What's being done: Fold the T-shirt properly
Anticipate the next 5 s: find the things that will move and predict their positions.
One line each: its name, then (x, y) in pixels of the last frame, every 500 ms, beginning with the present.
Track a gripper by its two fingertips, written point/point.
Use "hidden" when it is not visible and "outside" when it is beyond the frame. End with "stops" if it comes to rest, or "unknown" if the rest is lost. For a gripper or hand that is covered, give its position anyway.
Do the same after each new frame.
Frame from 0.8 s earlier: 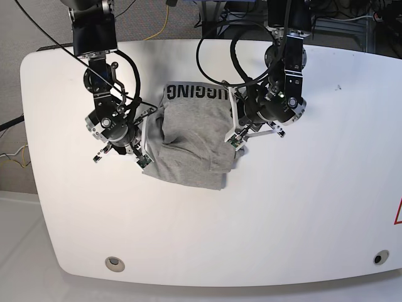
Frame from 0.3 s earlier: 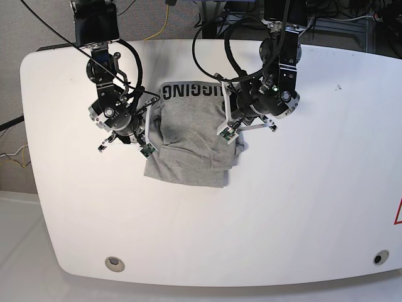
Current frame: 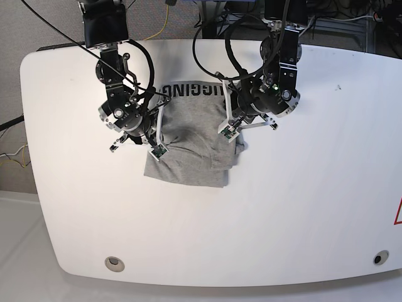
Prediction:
grey T-shirt with black lettering: (193, 133) (200, 134) (206, 134) (214, 134) (220, 135) stops
robot's left gripper: (227, 111)/(226, 111) (231, 111)/(230, 111) (233, 111)/(232, 111) (240, 111)/(239, 111) (245, 111)/(244, 111) (249, 113)/(249, 112) (257, 131)/(256, 130) (279, 139)/(278, 138) (291, 124)/(290, 123) (307, 111)/(307, 110) (313, 86)/(312, 85)
robot's right gripper: (151, 137)/(151, 137) (162, 137)/(161, 138) (171, 139)/(171, 139) (179, 139)/(178, 140) (183, 144)/(183, 144) (184, 145)/(184, 146) (164, 158)/(164, 158) (130, 152)/(130, 152) (97, 130)/(97, 131) (87, 110)/(86, 110) (89, 94)/(89, 94)

